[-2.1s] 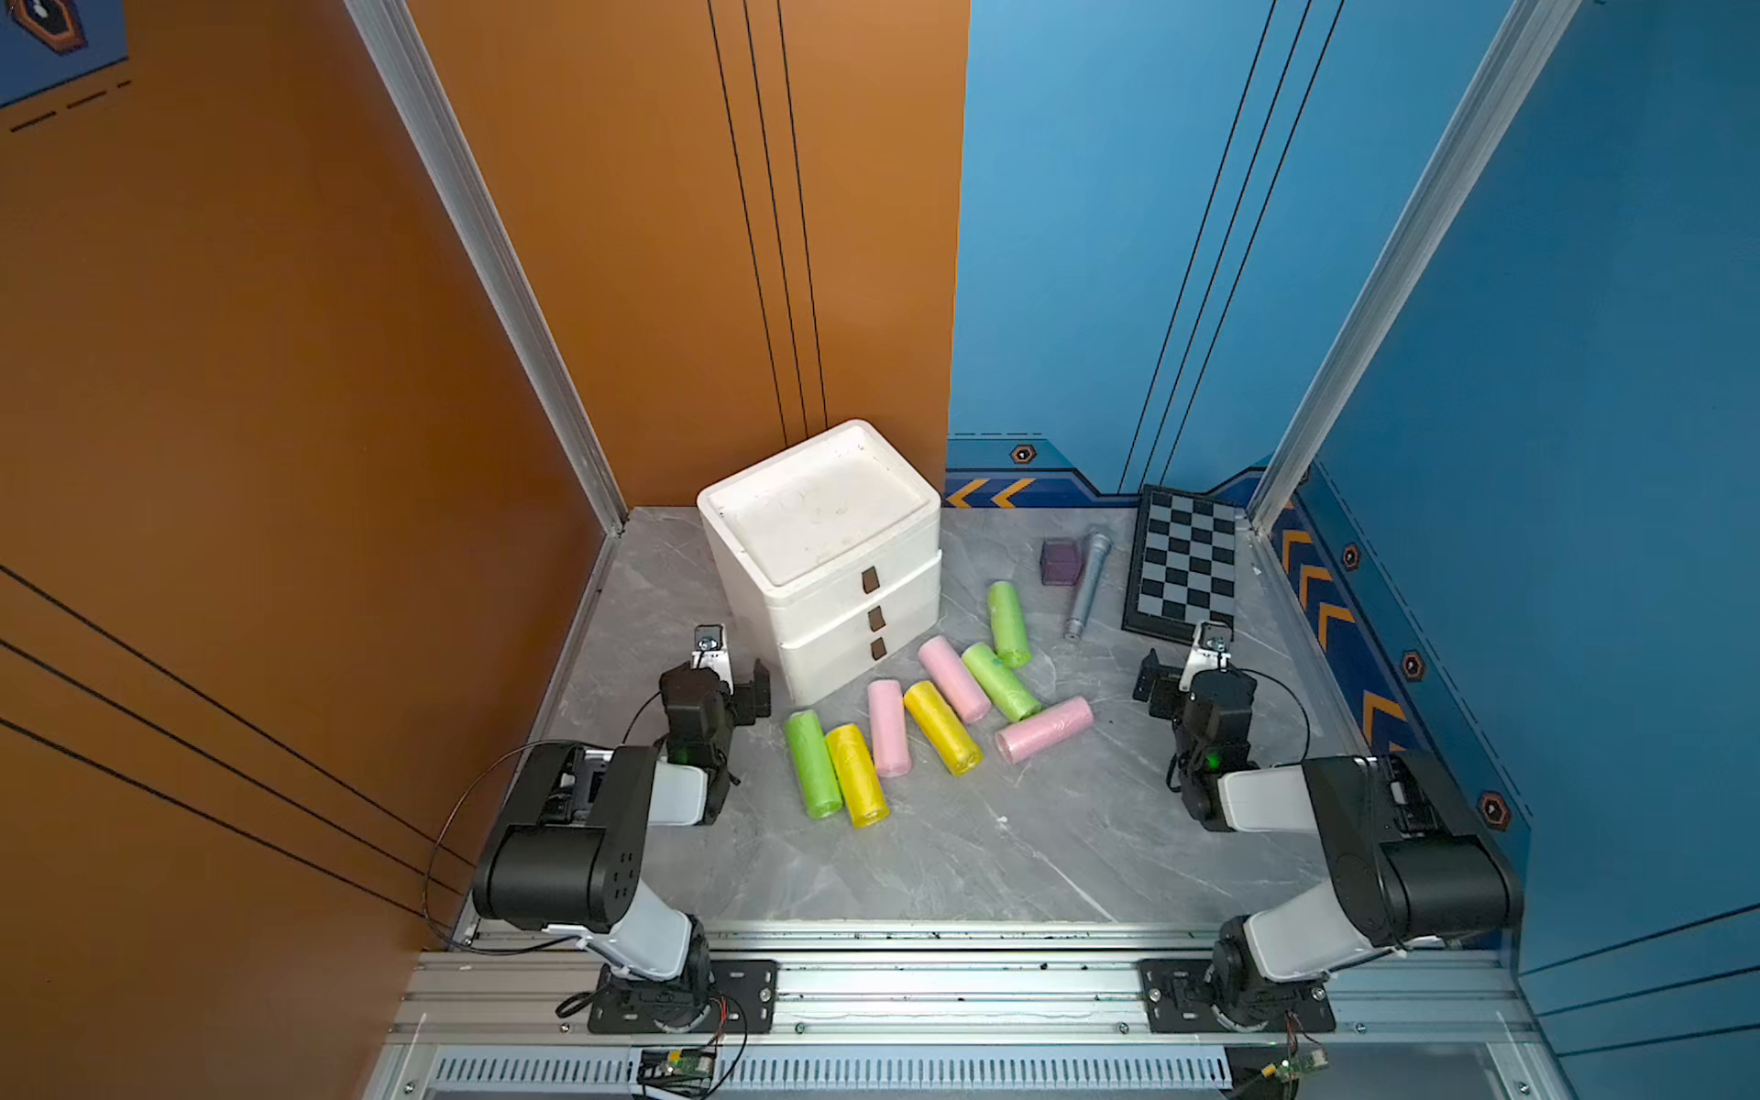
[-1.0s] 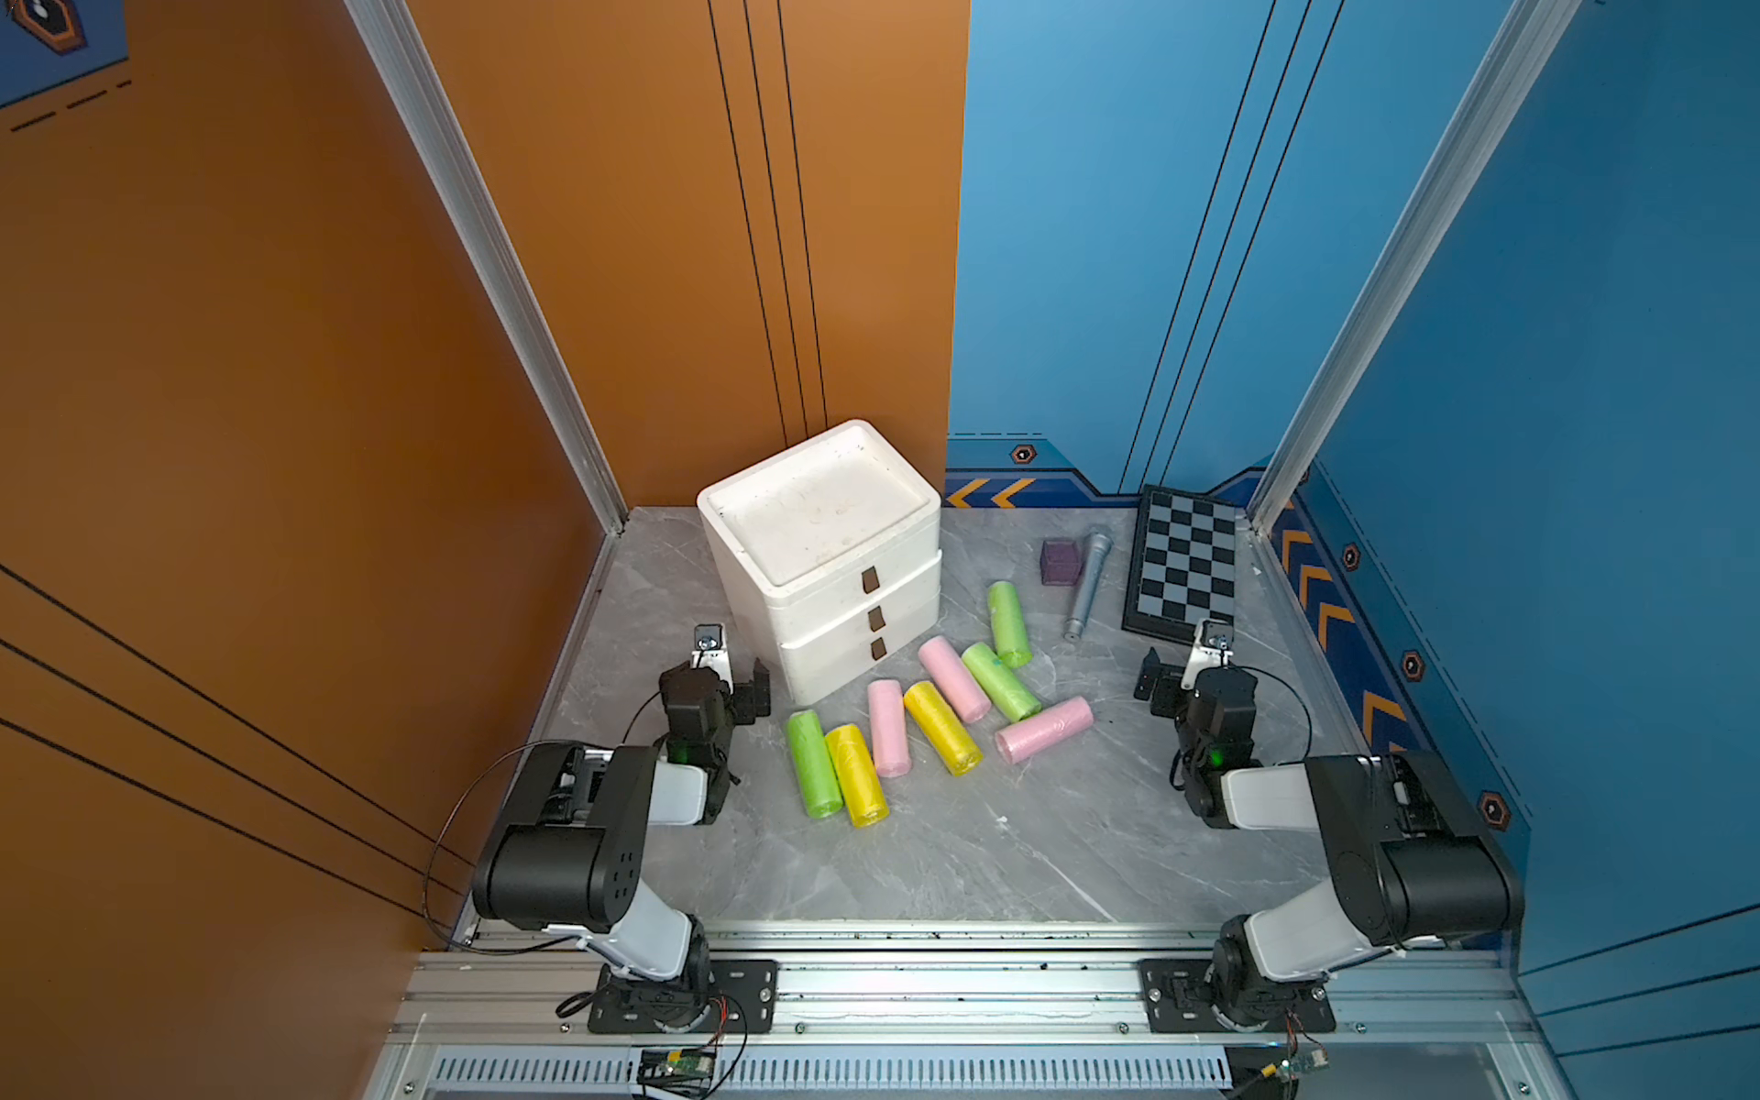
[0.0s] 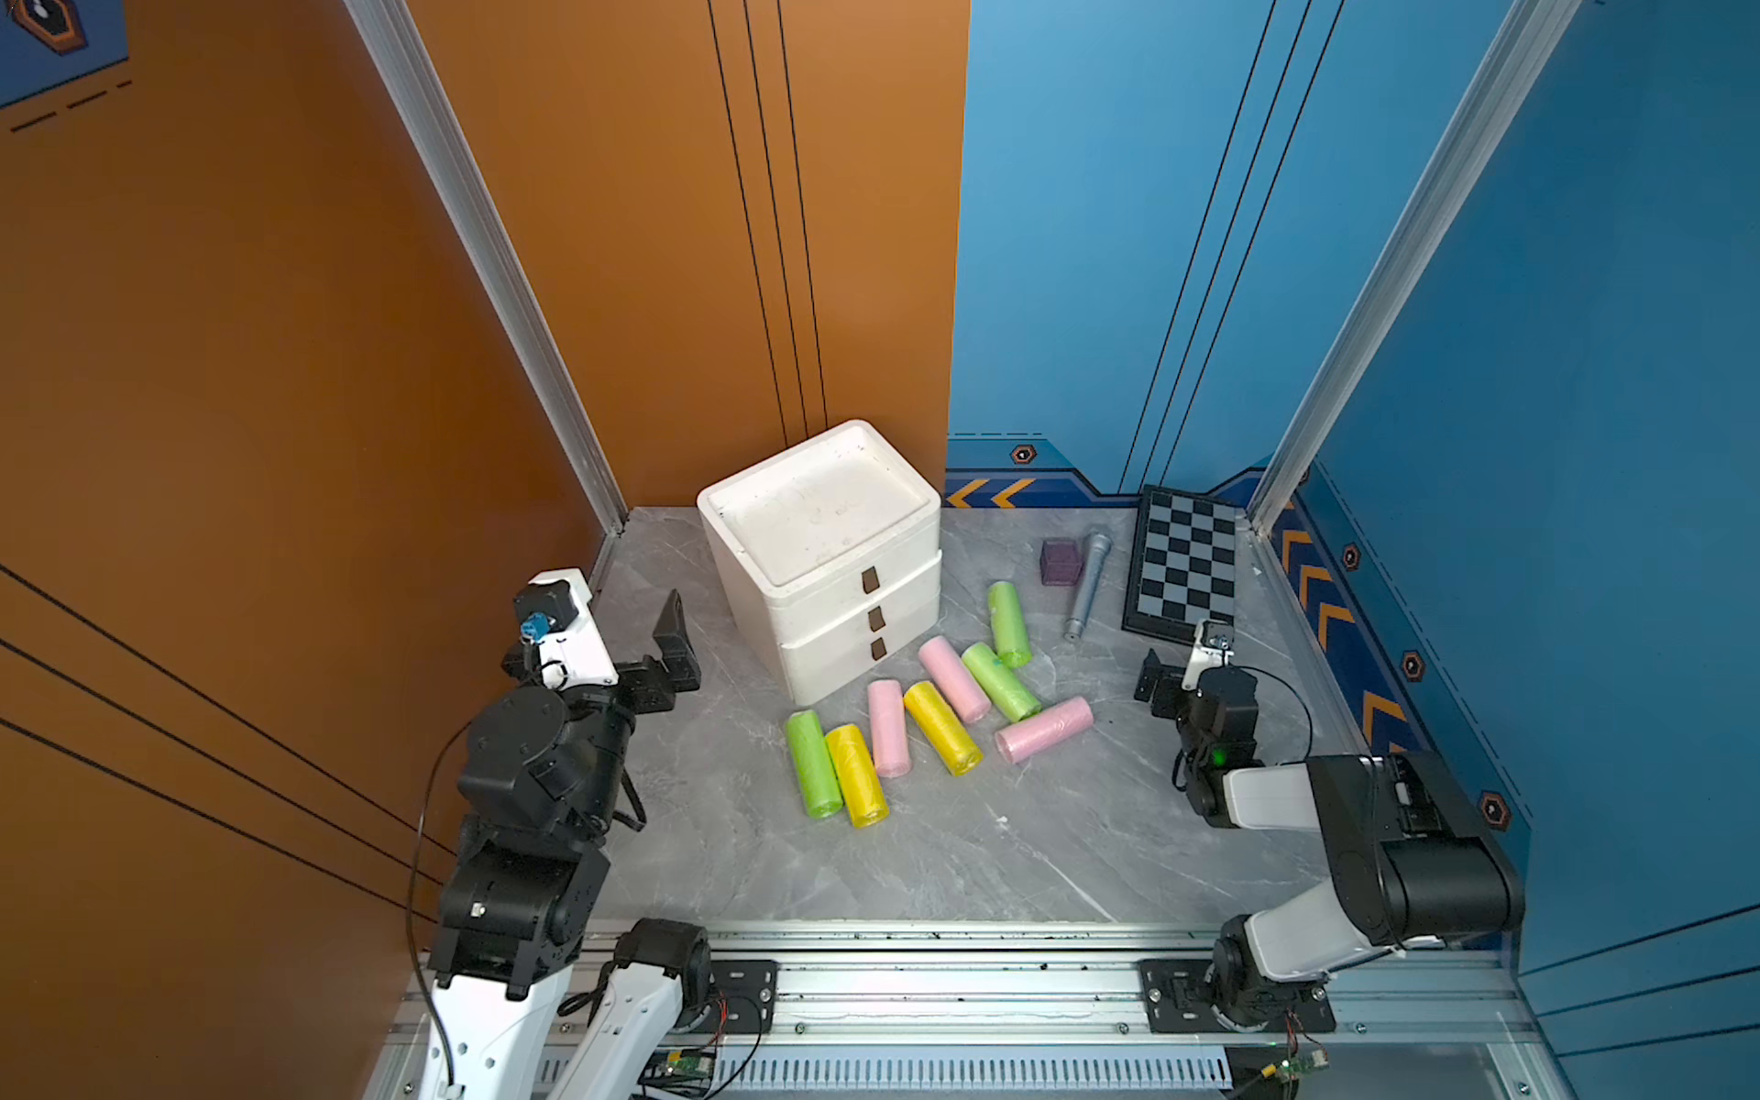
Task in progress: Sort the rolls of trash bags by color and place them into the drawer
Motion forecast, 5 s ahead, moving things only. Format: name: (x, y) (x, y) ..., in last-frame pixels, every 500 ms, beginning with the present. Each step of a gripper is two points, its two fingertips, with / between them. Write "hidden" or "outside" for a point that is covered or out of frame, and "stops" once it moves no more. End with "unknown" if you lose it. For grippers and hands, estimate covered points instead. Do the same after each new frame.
robot's left gripper: (582, 605)/(680, 594) (611, 462)/(704, 460) (664, 491)/(730, 492) (698, 473)/(757, 483) (714, 479)/(752, 488) (737, 486)/(746, 489) (731, 487)/(740, 490) (730, 511)/(738, 515) stops
robot's right gripper: (1151, 653)/(1220, 664) (1152, 653)/(1221, 664) (1152, 653)/(1221, 664) (1148, 651)/(1217, 661) (1139, 608)/(1205, 615) (1109, 629)/(1162, 631) (1093, 629)/(1147, 631) (1050, 607)/(1100, 609) (981, 567)/(1014, 577) (917, 550)/(932, 572) (887, 554)/(897, 576)

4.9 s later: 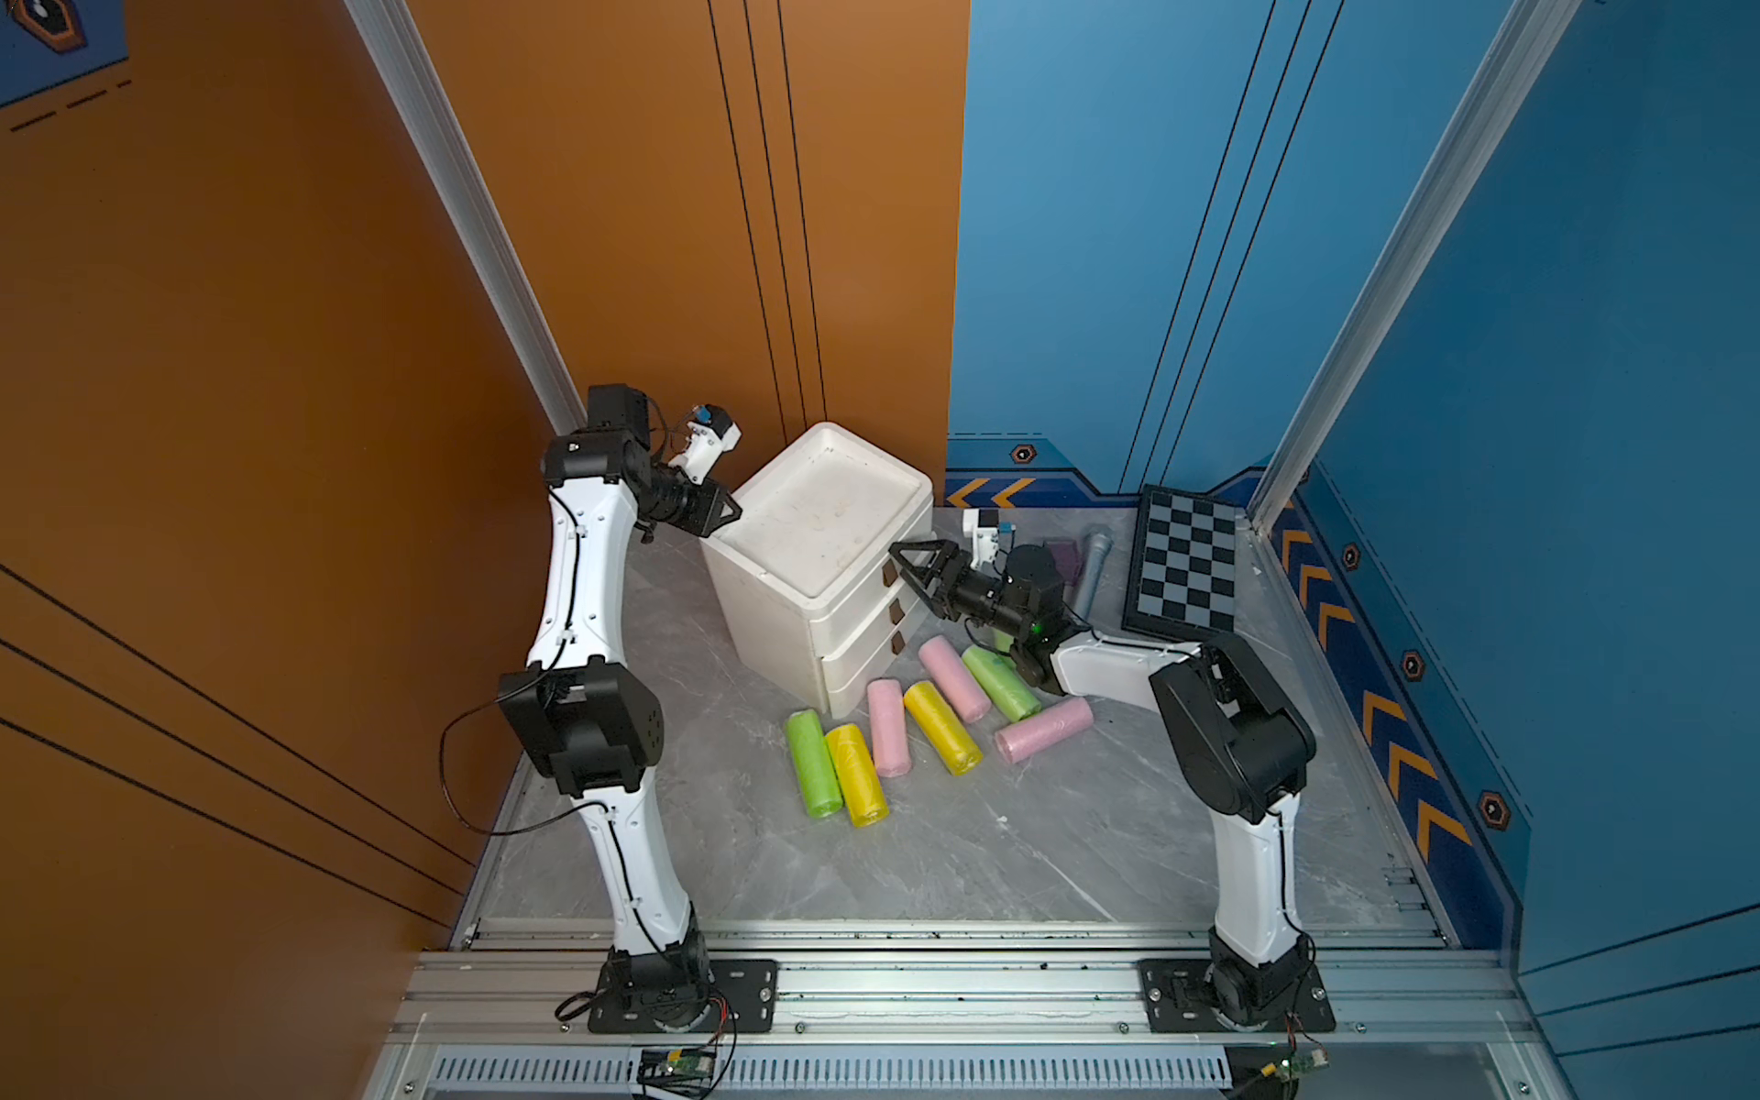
white drawer with brown handle: (839, 555) (836, 553) (833, 550) (833, 550) (836, 550) (846, 554) (879, 566) (910, 584) (933, 599) stops
robot's right gripper: (892, 549)/(902, 571) (885, 555)/(892, 578) (876, 560)/(880, 583) (877, 561)/(880, 578) (883, 565)/(884, 573) (909, 573)/(909, 574) (945, 588)/(945, 588) (984, 611)/(984, 612) (1014, 636)/(1015, 636) (1029, 630)/(1040, 644) (1063, 668)/(1103, 712)

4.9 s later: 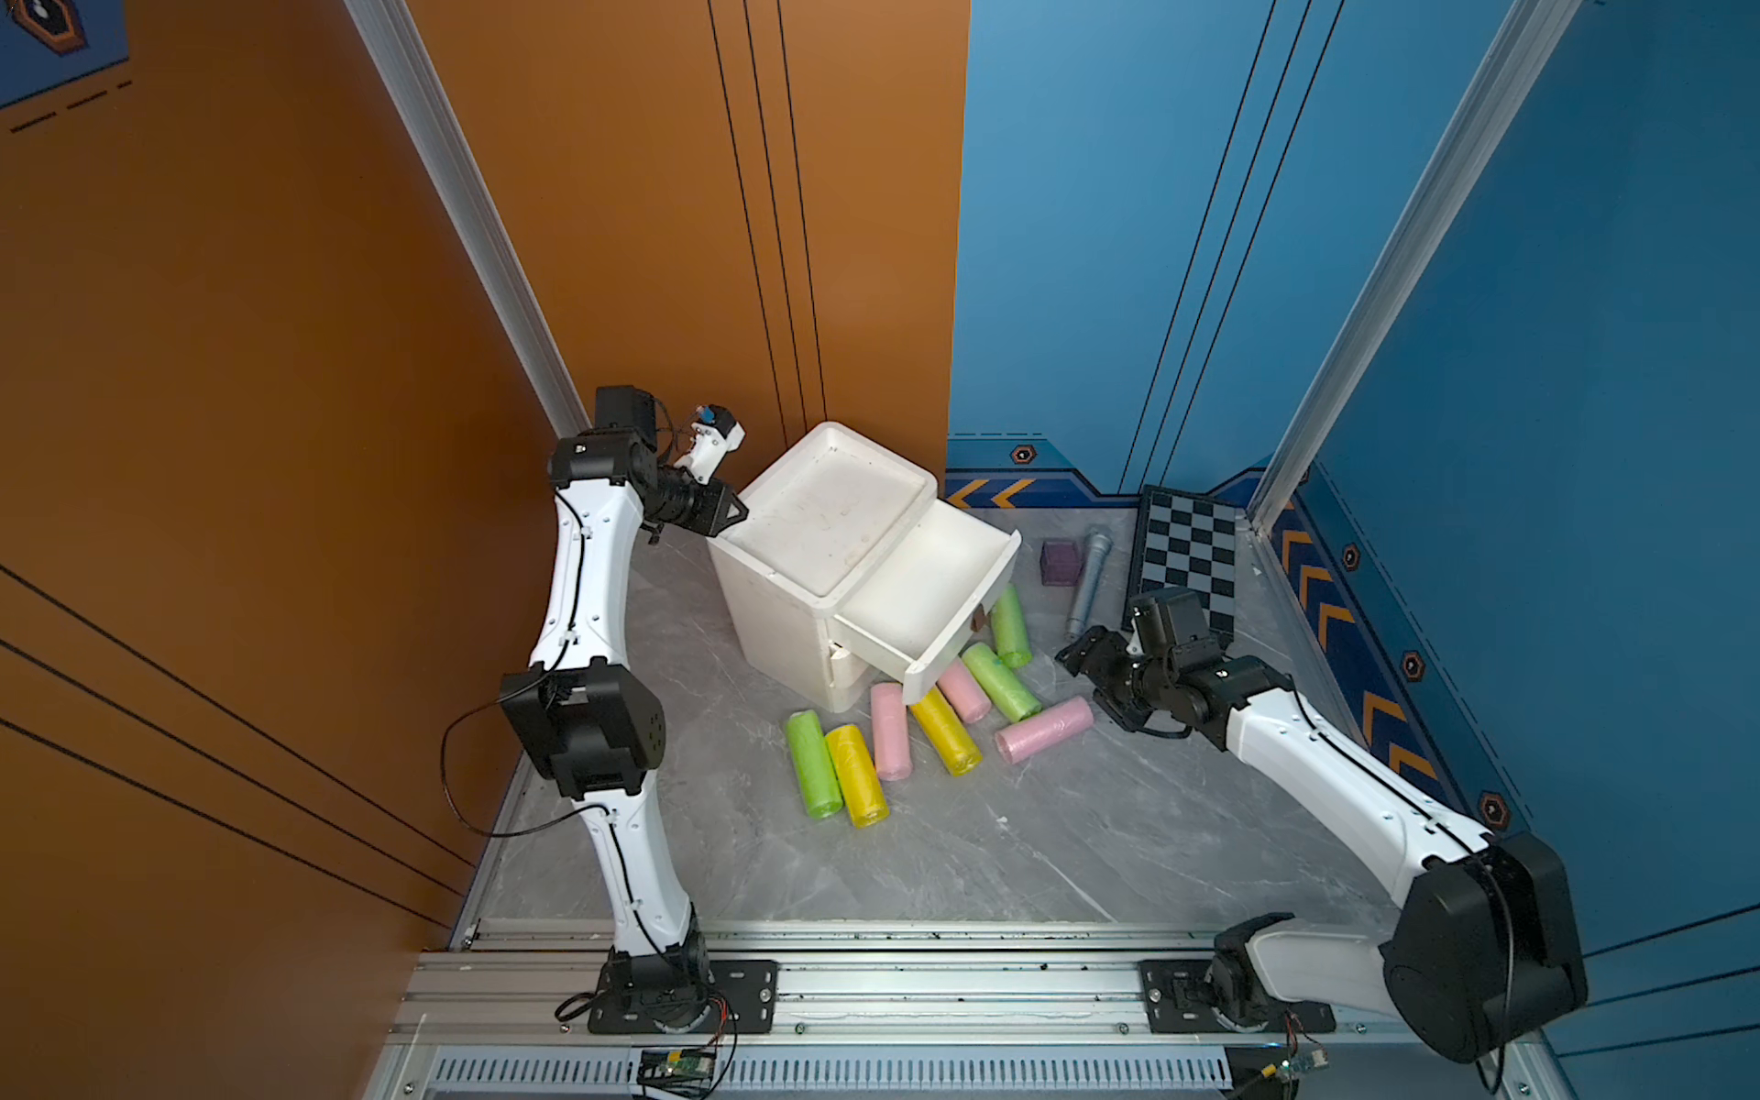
pink trash bag roll: (1045, 729) (1045, 729) (1045, 729) (1045, 729) (1045, 729) (1050, 669) (994, 583) (956, 557) (921, 561) stops
robot's right gripper: (1057, 657)/(1092, 694) (1066, 701)/(1103, 751) (1058, 703)/(1087, 754) (1049, 710)/(1069, 746) (1057, 718)/(1064, 731) (1063, 663)/(1074, 676) (976, 512)/(986, 524) (930, 514)/(939, 526) (914, 512)/(945, 552) (944, 518)/(977, 553) (966, 731)/(1015, 719)

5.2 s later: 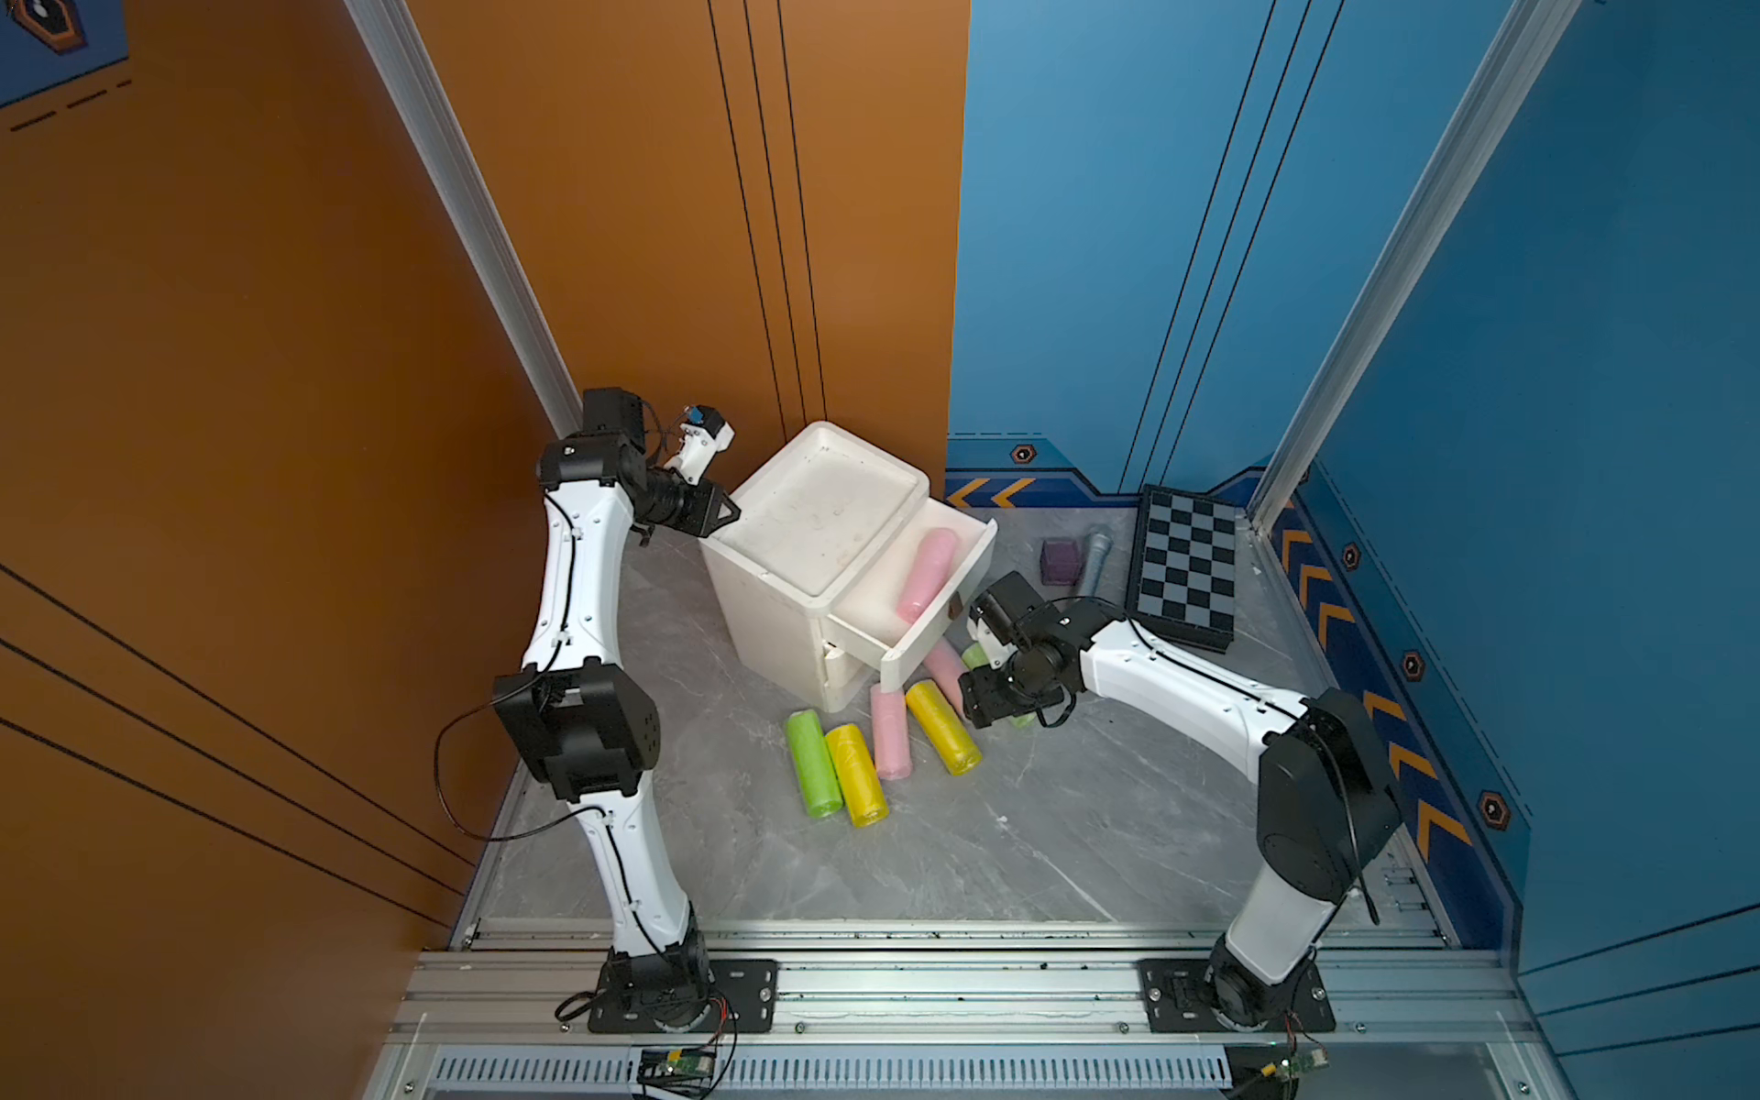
pink trash bag roll: (954, 679) (954, 679) (954, 679) (965, 688) (981, 708) (986, 713) (989, 714) (990, 713) (1005, 693) (1003, 613) (960, 517)
robot's right gripper: (966, 714)/(1014, 700) (965, 708)/(1010, 693) (952, 703)/(992, 690) (961, 713)/(986, 706) (990, 734)/(1018, 727) (985, 742)/(1027, 728) (974, 728)/(1012, 713) (983, 732)/(1009, 723) (1005, 724)/(1027, 718) (1006, 604)/(1026, 612) (947, 514)/(959, 538)

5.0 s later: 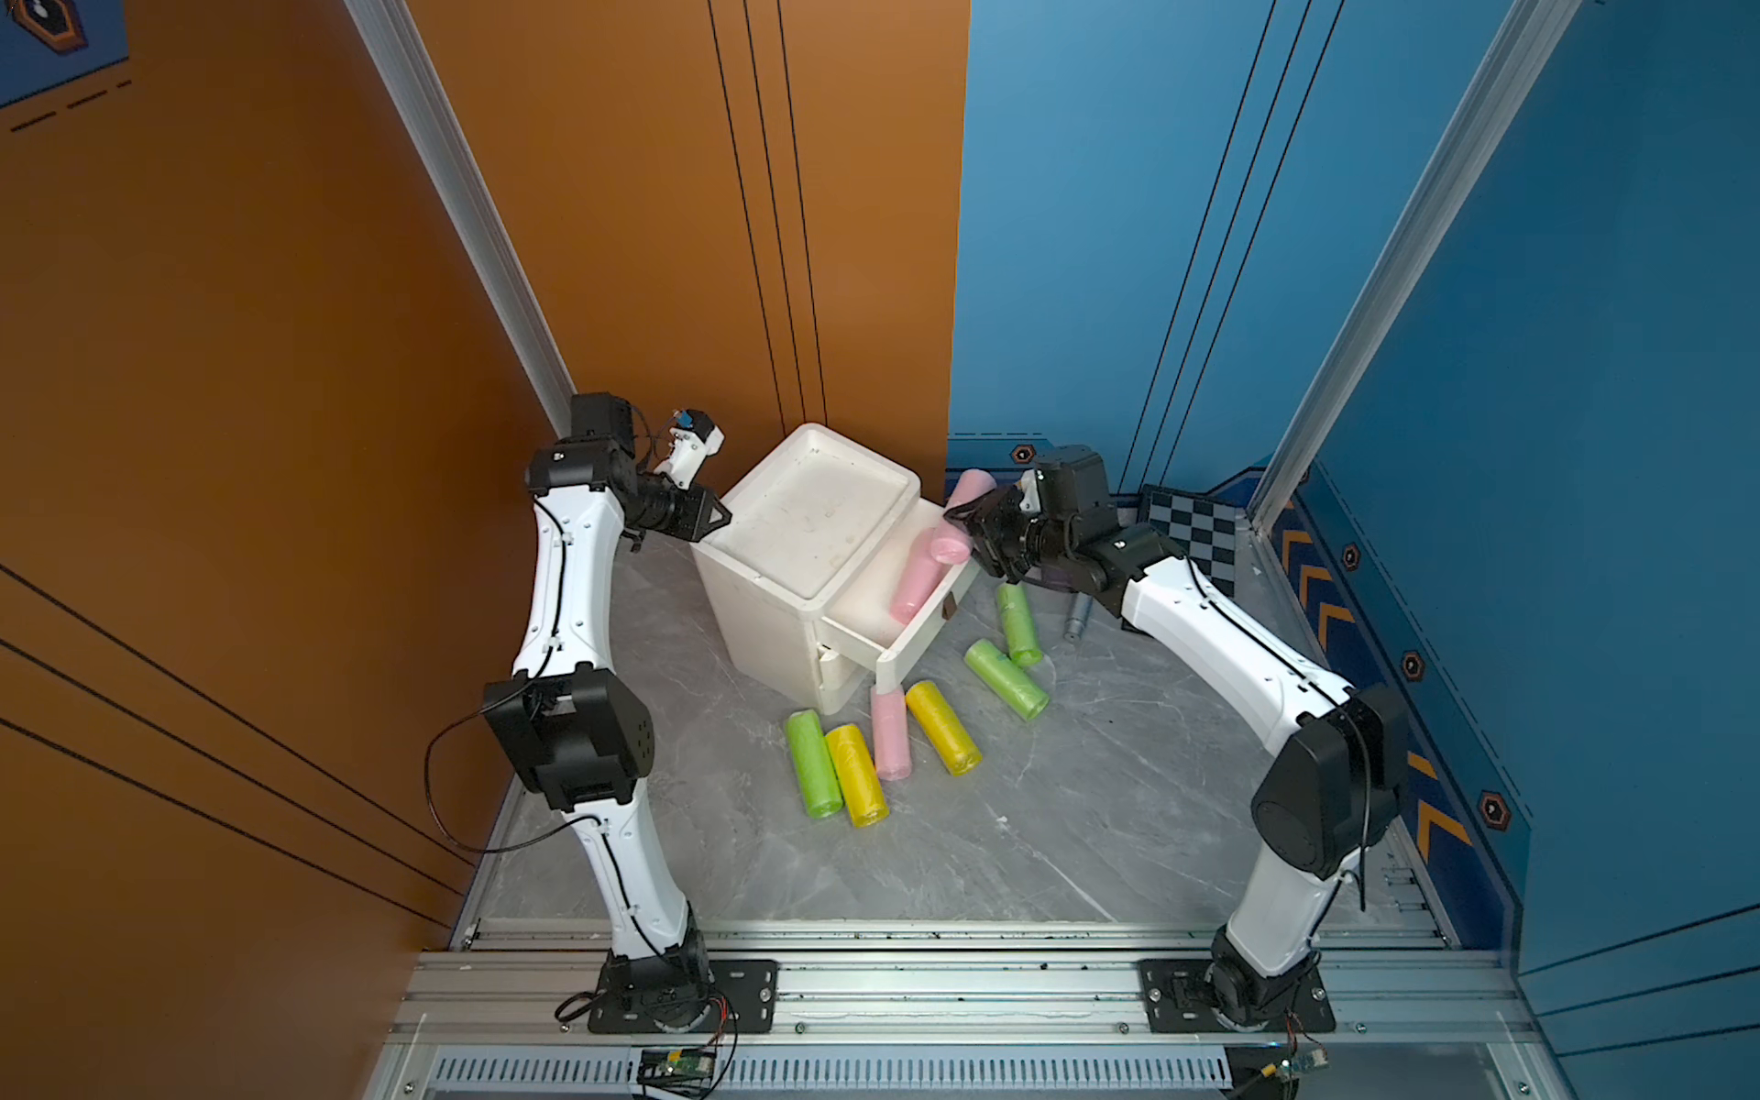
pink trash bag roll: (960, 517) (913, 522) (883, 572) (883, 574) (883, 574) (883, 572) (897, 553) stops
pink trash bag roll: (891, 731) (891, 731) (891, 731) (891, 731) (891, 731) (891, 731) (885, 729) (929, 740) (974, 721) (999, 590) (943, 531)
robot's right gripper: (947, 514)/(959, 538) (900, 511)/(915, 544) (896, 518)/(917, 555) (938, 614)/(980, 627) (913, 744)/(960, 734) (884, 750)/(933, 739) (878, 761)/(917, 754) (931, 777)/(961, 771) (979, 780)/(1007, 776) (992, 610)/(1012, 625) (931, 537)/(942, 562)

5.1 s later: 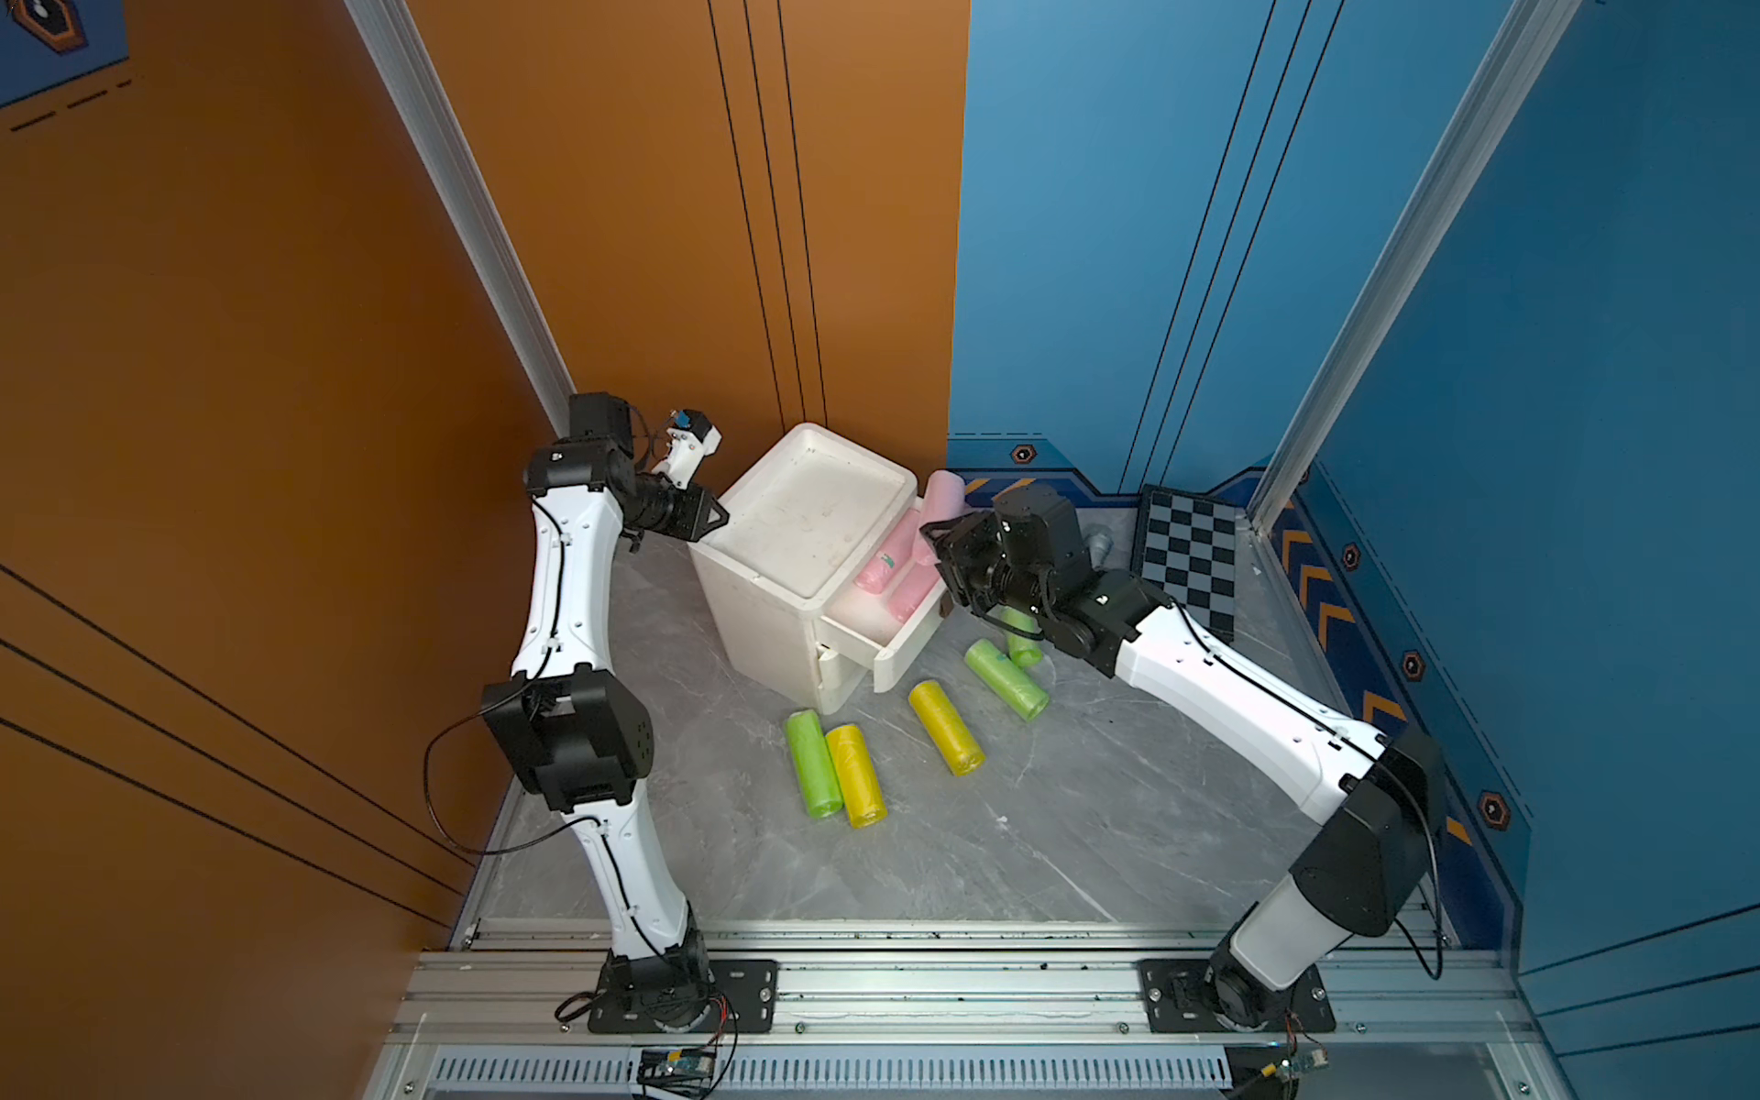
pink trash bag roll: (932, 525) (877, 577) (875, 580) stops
robot's right gripper: (925, 530)/(935, 555) (891, 537)/(909, 582) (904, 478)/(923, 513) (879, 511)/(904, 539) (876, 509)/(901, 537) (867, 503)/(891, 531) (867, 523)/(891, 554) (895, 508)/(918, 540) (970, 554)/(995, 583) (943, 570)/(967, 597) (911, 569)/(934, 596)

